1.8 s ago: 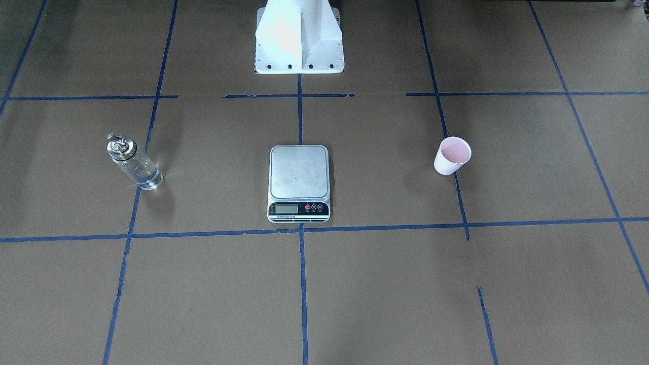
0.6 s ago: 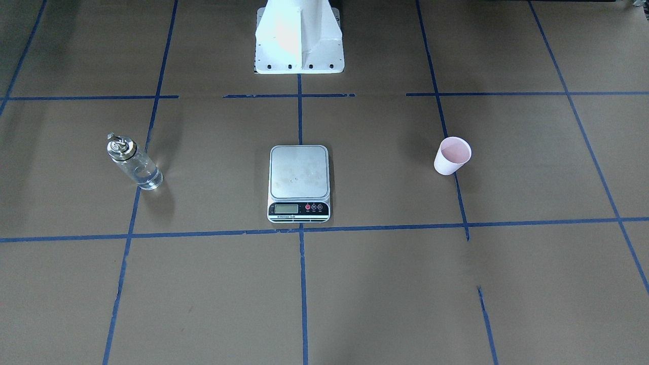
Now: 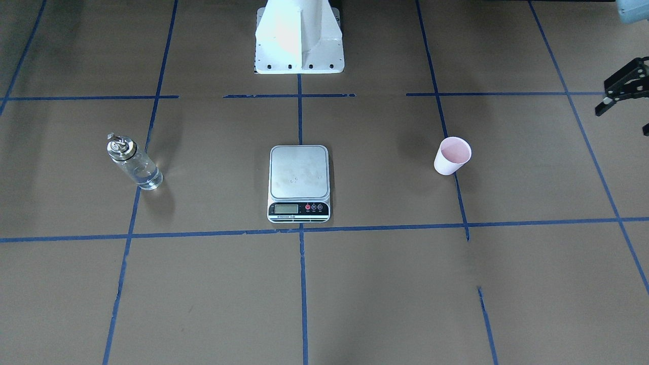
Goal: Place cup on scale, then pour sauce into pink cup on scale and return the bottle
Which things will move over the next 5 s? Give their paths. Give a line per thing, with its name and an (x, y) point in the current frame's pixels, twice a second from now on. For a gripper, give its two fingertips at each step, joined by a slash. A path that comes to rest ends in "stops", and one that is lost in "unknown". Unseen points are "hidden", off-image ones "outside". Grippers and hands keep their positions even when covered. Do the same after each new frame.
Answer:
robot's left gripper: outside/(606, 111) (564, 125)/(522, 118) (531, 140)/(491, 138) (513, 149)/(477, 150) (498, 148)/(464, 151) (491, 150)/(457, 152) (487, 152)/(453, 154) (487, 153)/(454, 156) (487, 153)/(454, 156) (478, 155)/(459, 157) (475, 155)/(457, 156)

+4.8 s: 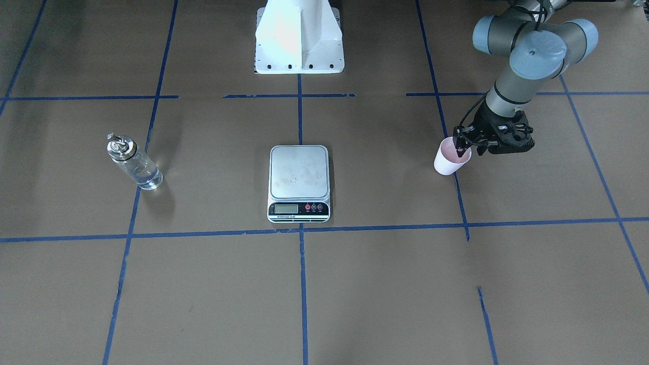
pink cup: (452, 156) (450, 146) (447, 136) (444, 126) (403, 131) (359, 136) (314, 141) (299, 151) (296, 157) (297, 161) (297, 163)
robot's left gripper: (477, 155)/(458, 157) (471, 153)/(453, 154) (461, 152)/(460, 152) (459, 127)/(458, 127) (425, 113)/(423, 113) (364, 124)/(363, 125) (325, 134)/(323, 135) (307, 147)/(306, 147) (307, 155)/(306, 155) stops

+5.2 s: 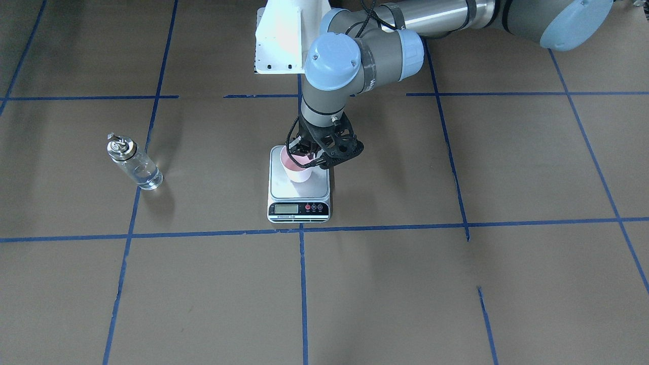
robot's left gripper: (308, 159)/(307, 160) (319, 160)/(301, 167) (328, 153)/(294, 166) (337, 132)/(299, 141) (389, 113)/(344, 112) (483, 129)/(433, 123) (538, 129)/(484, 121) (629, 133)/(569, 120) outside/(627, 125) outside/(637, 132) outside/(638, 134)
robot's right gripper: outside outside outside outside outside outside outside (4, 85)/outside (64, 86)/(22, 88) (113, 80)/(73, 80) (137, 84)/(96, 86)

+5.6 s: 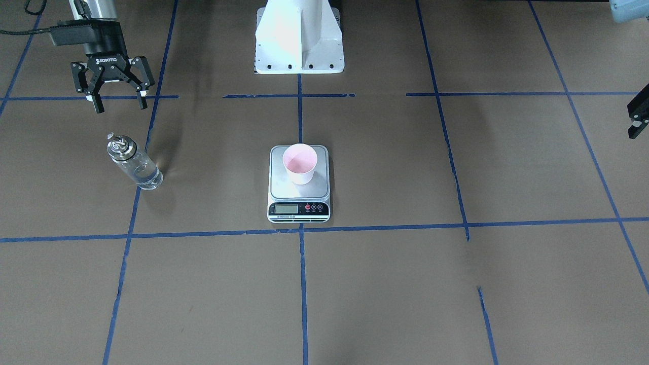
robot's right gripper: (144, 110)/(104, 113) (139, 122)/(100, 126) (149, 128)/(110, 132) (154, 132)/(117, 138) (148, 134)/(109, 139) (157, 139)/(118, 143) (158, 140)/(118, 144) (154, 144)/(114, 147) (149, 149)/(109, 151) (154, 159)/(114, 161) (149, 166)/(108, 168)

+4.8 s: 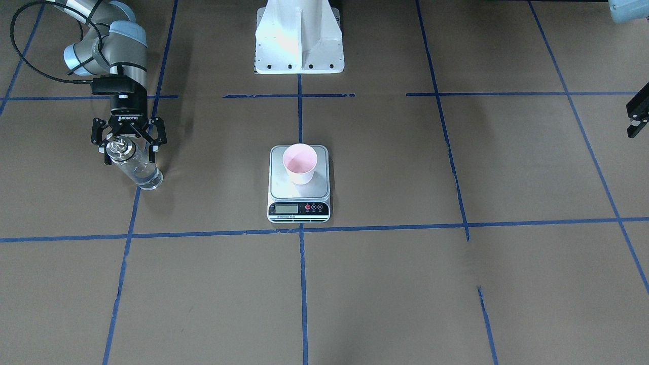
clear glass bottle with metal spout: (135, 163) (134, 164) (133, 164) (134, 165) (134, 166) (134, 165) (131, 157) (129, 150) (130, 147) (135, 146) (142, 147)
robot's right gripper: (151, 163)/(111, 165) (149, 168)/(109, 169) (156, 169)/(116, 171) (159, 172)/(119, 174) (156, 176)/(115, 177) (152, 180)/(122, 182) (154, 173)/(124, 176) (150, 165)/(117, 168) (149, 164)/(113, 165) (154, 162)/(117, 159) (162, 160)/(126, 156)

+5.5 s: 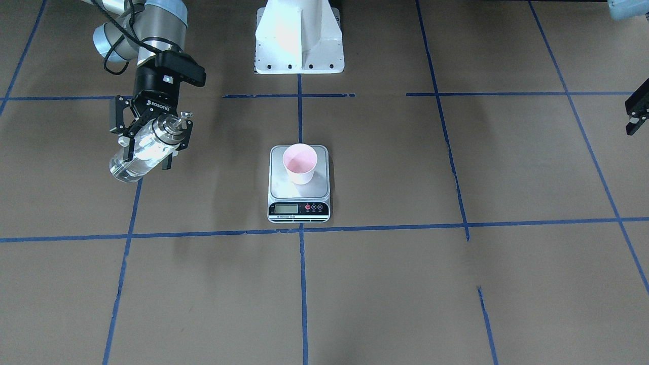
clear glass bottle with metal spout: (148, 148) (169, 154) (191, 161) (202, 163) (210, 163) (215, 160) (217, 158) (219, 155) (221, 153) stops
robot's right gripper: (166, 167)/(132, 160) (180, 165)/(151, 156) (206, 177)/(182, 167) (213, 184)/(193, 174) (219, 182)/(202, 170) (222, 179)/(208, 166) (222, 178)/(211, 164) (224, 176)/(216, 161) (224, 173)/(219, 157) stops

